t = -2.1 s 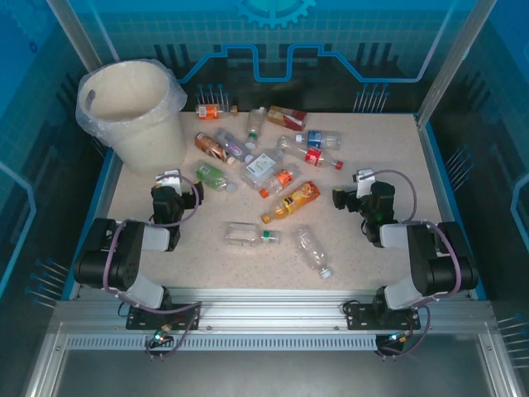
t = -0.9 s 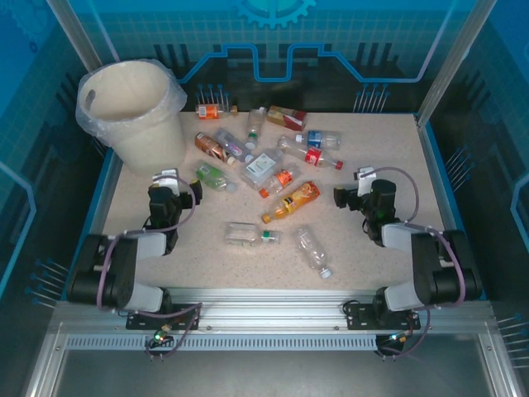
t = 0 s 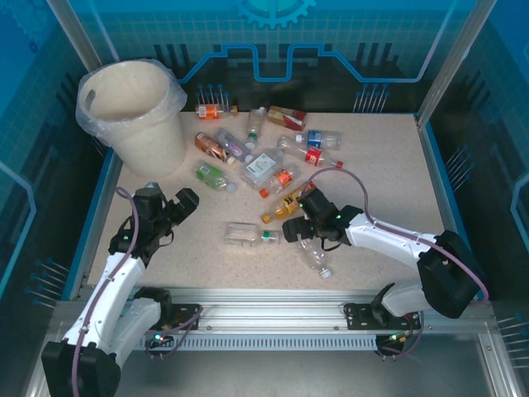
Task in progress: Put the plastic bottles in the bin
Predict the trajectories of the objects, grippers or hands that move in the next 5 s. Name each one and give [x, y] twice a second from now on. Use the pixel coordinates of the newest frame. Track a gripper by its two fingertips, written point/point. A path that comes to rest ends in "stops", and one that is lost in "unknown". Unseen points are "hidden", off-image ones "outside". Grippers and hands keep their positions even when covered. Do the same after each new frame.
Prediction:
clear bottle with white cap: [312, 250] [312, 251] [300, 221] [264, 182] [251, 178] [210, 155] [181, 124] [152, 93] hidden hidden hidden
robot's left gripper: [171, 215]/[192, 197] [185, 216]/[205, 199] [216, 204]/[236, 198] [248, 188]/[257, 194] [259, 181]/[262, 184] [205, 150]/[222, 148] [120, 86]/[140, 78] [129, 82]/[144, 73] [143, 92]/[161, 78] [134, 98]/[159, 81] [157, 136]/[181, 122]
robot's right gripper: [290, 229]/[317, 222] [292, 240]/[313, 231] [280, 201]/[297, 196] [250, 158]/[261, 155] [233, 155]/[244, 154] [245, 148]/[266, 146] [280, 161]/[306, 158] [300, 163]/[328, 160] [303, 169]/[332, 167] [308, 190]/[335, 197] [296, 186]/[314, 206]

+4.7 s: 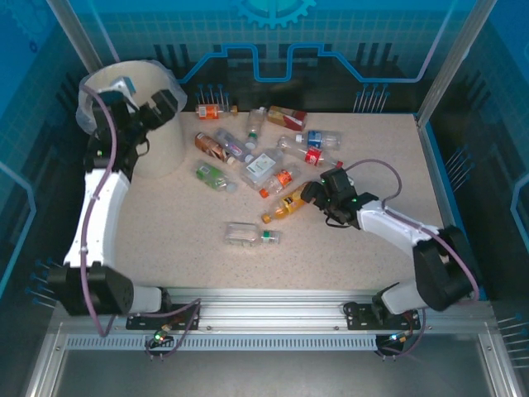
orange juice bottle: [293, 201] [292, 194] [291, 187] [291, 180] [269, 175] [260, 169] [254, 164] [192, 102] [144, 64] [122, 63] hidden
robot's left gripper: [143, 112]/[168, 96] [163, 145]/[185, 133] [175, 154]/[197, 145] [216, 166]/[236, 163] [258, 177]/[268, 182] [268, 174]/[270, 179] [255, 166]/[264, 169] [199, 127]/[217, 128] [131, 55]/[151, 51] [115, 76]/[131, 70] [111, 91]/[133, 82]
robot's right gripper: [308, 194]/[332, 208] [297, 187]/[310, 205] [301, 187]/[309, 198] [295, 160]/[305, 166] [265, 153]/[273, 154] [257, 148]/[266, 147] [255, 152]/[274, 152] [281, 155]/[306, 156] [287, 164]/[312, 158] [286, 172]/[311, 163] [288, 172]/[313, 163]

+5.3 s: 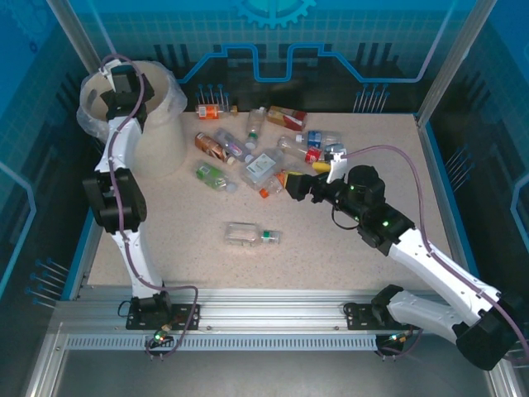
clear square bottle with green neck band: [250, 235] [250, 235] [250, 235] [250, 235] [240, 221] [213, 187] [186, 152] [169, 131] hidden hidden hidden
robot's left gripper: [112, 95]/[136, 83] [119, 102]/[144, 80] [182, 181]/[199, 154] [225, 239]/[239, 212] [239, 248]/[250, 227] [234, 235]/[242, 222] [195, 178]/[208, 169] [129, 101]/[146, 91] [89, 91]/[106, 82] [87, 90]/[107, 84] [82, 91]/[109, 79]
robot's right gripper: [288, 173]/[313, 165] [289, 177]/[315, 173] [303, 178]/[329, 181] [304, 182]/[329, 185] [308, 183]/[333, 186] [306, 185]/[331, 187] [298, 179]/[323, 182] [290, 170]/[315, 174] stops

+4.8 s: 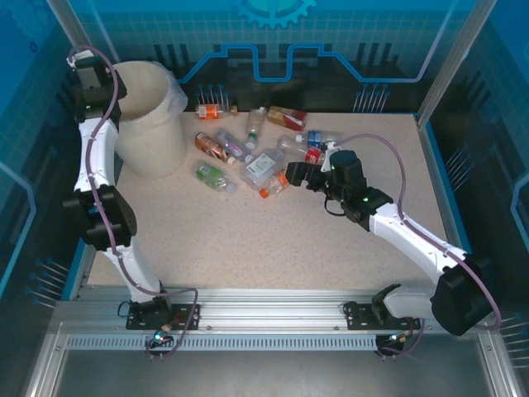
cola bottle with red label: [308, 154] [308, 154] [308, 154] [308, 154] [307, 154] [307, 154] [304, 149] [278, 139] [236, 155] [223, 161] [216, 147]
robot's left gripper: [83, 90]/[108, 80] [91, 86]/[121, 70] [145, 93]/[168, 79] [160, 136]/[178, 122] [161, 151]/[181, 138] [163, 153]/[183, 140] [178, 157]/[194, 145] [216, 151]/[228, 144] [217, 154]/[231, 143] [224, 144]/[229, 138] [218, 136]/[224, 132]
robot's right gripper: [290, 167]/[315, 171] [291, 169]/[317, 173] [301, 168]/[326, 176] [312, 156]/[337, 159] [315, 169]/[334, 160] [319, 175]/[331, 168] [321, 174]/[327, 170] [281, 175]/[288, 174] [240, 193]/[245, 192] [229, 198]/[233, 197] [234, 188]/[249, 182]

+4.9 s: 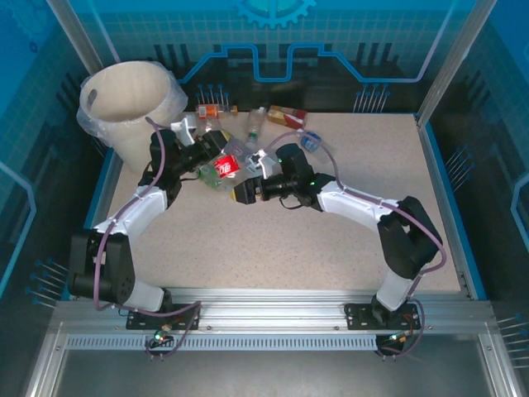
cola bottle with red label: [222, 157] [193, 104] [126, 61] [134, 78] [141, 95] [150, 103] hidden hidden [151, 105] stops
small bottle with orange label and cap: [280, 180] [280, 180] [280, 180] [280, 180] [280, 180] [280, 180] [280, 180] [283, 182] [285, 180] [279, 168] [266, 166]
robot's left gripper: [222, 140]/[228, 135] [183, 83]/[195, 80] [108, 41]/[125, 37] [123, 63]/[138, 59] [132, 74]/[152, 68] [122, 72]/[147, 58] [142, 110]/[162, 92] [184, 134]/[207, 122] [211, 144]/[232, 137] [257, 157]/[273, 164] [273, 164]/[279, 170]
robot's right gripper: [232, 195]/[244, 191] [257, 167]/[279, 159] [282, 163]/[309, 158] [284, 162]/[312, 158] [287, 163]/[314, 161] [288, 164]/[314, 172] [287, 164]/[306, 180] [288, 167]/[299, 179] [292, 158]/[302, 165] [282, 143]/[291, 146] [269, 144]/[278, 144]

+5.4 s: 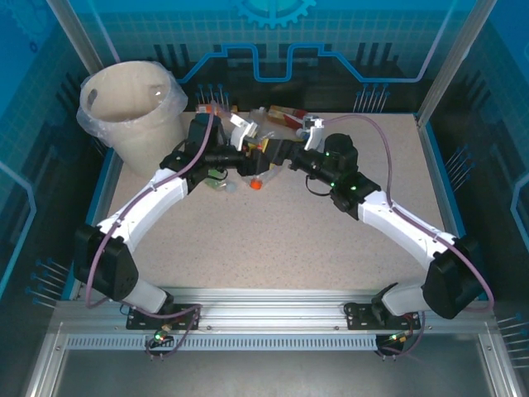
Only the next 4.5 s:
small bottle with orange label and cap: [261, 158] [193, 64] hidden hidden hidden hidden hidden hidden hidden hidden
bottle with green label: [214, 177] [214, 177] [214, 177] [214, 177] [214, 177] [214, 177] [214, 177] [215, 173] [217, 146] [174, 84]
robot's left gripper: [266, 154]/[274, 159] [186, 53]/[204, 55] [116, 52]/[132, 49] [100, 80]/[122, 68] [128, 80]/[158, 64] [193, 151]/[218, 134] [198, 182]/[216, 164] [207, 180]/[217, 169] [210, 149]/[221, 140] [151, 64]/[168, 59]
robot's right gripper: [265, 142]/[282, 142] [291, 142]/[316, 146] [305, 148]/[332, 150] [309, 149]/[336, 151] [309, 154]/[336, 155] [299, 165]/[326, 161] [278, 185]/[303, 169] [272, 186]/[297, 167] stops

